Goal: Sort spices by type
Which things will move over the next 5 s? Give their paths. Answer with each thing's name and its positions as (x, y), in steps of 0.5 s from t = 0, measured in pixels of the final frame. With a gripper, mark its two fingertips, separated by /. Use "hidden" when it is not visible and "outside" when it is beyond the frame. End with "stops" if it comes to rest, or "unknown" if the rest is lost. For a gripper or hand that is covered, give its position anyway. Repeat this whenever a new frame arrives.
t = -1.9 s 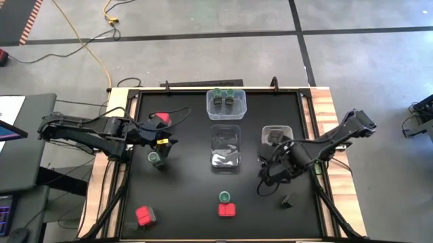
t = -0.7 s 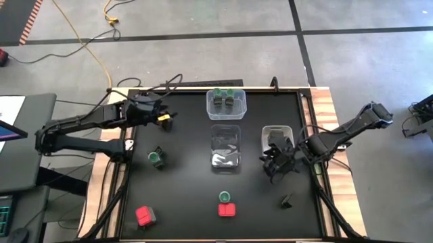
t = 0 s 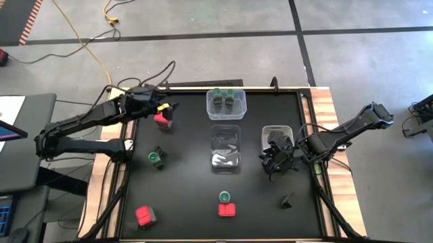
red-lidded spice jar: (162, 120) (162, 120) (162, 120) (163, 121) (163, 121) (164, 122) (172, 122) (189, 122) (219, 131) (226, 137) (226, 138)
robot's left gripper: (167, 94)/(179, 102) (165, 88)/(172, 102) (164, 105)/(165, 120) (164, 110)/(161, 124) (165, 112)/(159, 126) (165, 112)/(160, 125) (163, 114)/(161, 122) (182, 113)/(183, 123) (217, 124)/(217, 134) (220, 131)/(219, 140) (222, 132)/(222, 142)

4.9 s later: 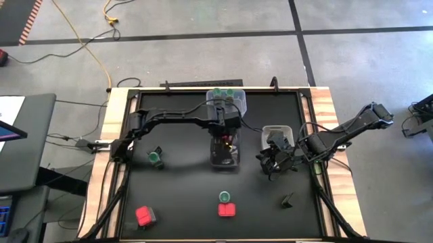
robot's left gripper: (221, 131)/(221, 140) (223, 129)/(222, 139) (226, 128)/(226, 138) (224, 131)/(224, 141) (223, 130)/(224, 140) (223, 128)/(224, 141) (222, 126)/(223, 139) (215, 127)/(218, 141) (194, 146)/(198, 160) (181, 162)/(189, 174) (168, 167)/(177, 177)

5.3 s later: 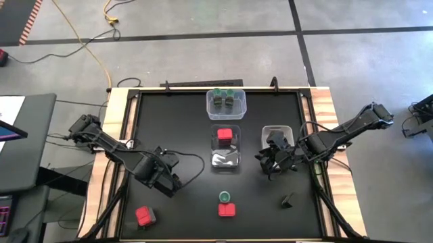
robot's left gripper: (165, 163)/(174, 174) (166, 160)/(176, 170) (158, 172)/(164, 185) (149, 188)/(150, 204) (136, 212)/(131, 229) (133, 217)/(131, 234) (130, 220)/(129, 236) (130, 218)/(129, 233) (125, 223)/(125, 230) (123, 201)/(124, 207) (158, 180)/(160, 186)

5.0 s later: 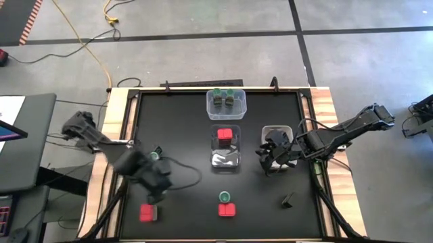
black spice jar: hidden hidden (229, 162) (230, 161) (231, 161) (231, 162) (231, 162) (234, 157) (242, 148) (258, 156) (240, 148)
robot's left gripper: (158, 180)/(160, 186) (202, 172)/(203, 178) (221, 159)/(222, 165) (221, 157)/(221, 164) (221, 157)/(221, 164) (221, 158)/(220, 165) (221, 158)/(220, 166) (221, 156)/(221, 167) (215, 145)/(215, 158) (204, 137)/(207, 150) (216, 146)/(216, 159)
robot's right gripper: (255, 152)/(260, 147) (254, 155)/(259, 149) (252, 166)/(258, 155) (240, 168)/(243, 153) (227, 169)/(229, 153) (224, 165)/(225, 155) (224, 164)/(225, 158) (224, 164)/(225, 158) (249, 151)/(251, 145) (258, 157)/(261, 151) (243, 149)/(244, 142)

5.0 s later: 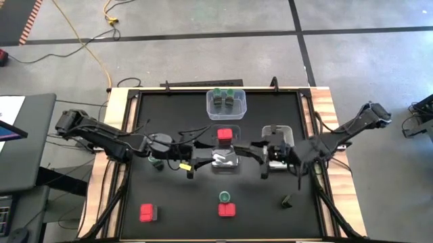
black spice jar: (240, 148) (236, 143) (233, 139) (233, 141) (233, 140) (230, 140) (226, 139) stops
robot's left gripper: (216, 146)/(216, 159) (231, 141)/(231, 154) (237, 141)/(236, 151) (237, 144)/(236, 150) (237, 143)/(237, 149) (234, 139)/(234, 146) (226, 139)/(225, 145) (222, 140)/(221, 145) stops
robot's right gripper: (243, 149)/(244, 142) (236, 141)/(237, 134) (236, 141)/(237, 134) (236, 142)/(237, 135) (235, 142)/(237, 131) (246, 143)/(247, 127) (243, 138)/(246, 123) (231, 146)/(233, 131) (223, 142)/(225, 128) (223, 146)/(224, 132) (222, 146)/(224, 134)

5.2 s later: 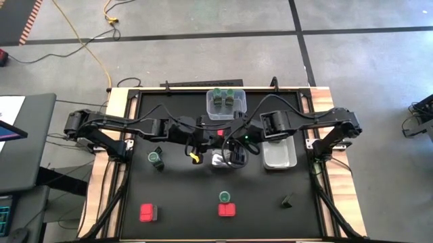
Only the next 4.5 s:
black spice jar: (224, 141) (224, 141) (224, 141) (235, 141) (261, 142) (281, 143) (278, 142) stops
robot's left gripper: (220, 141)/(219, 147) (220, 141)/(219, 147) (220, 141)/(219, 147) (216, 133)/(216, 144) (205, 131)/(205, 142) (204, 132)/(205, 142) (204, 134)/(205, 144) stops
robot's right gripper: (222, 144)/(223, 136) (222, 145)/(223, 137) (222, 145)/(223, 137) (236, 144)/(237, 137) (272, 149)/(273, 142) (284, 148)/(284, 142) (280, 151)/(280, 144) stops

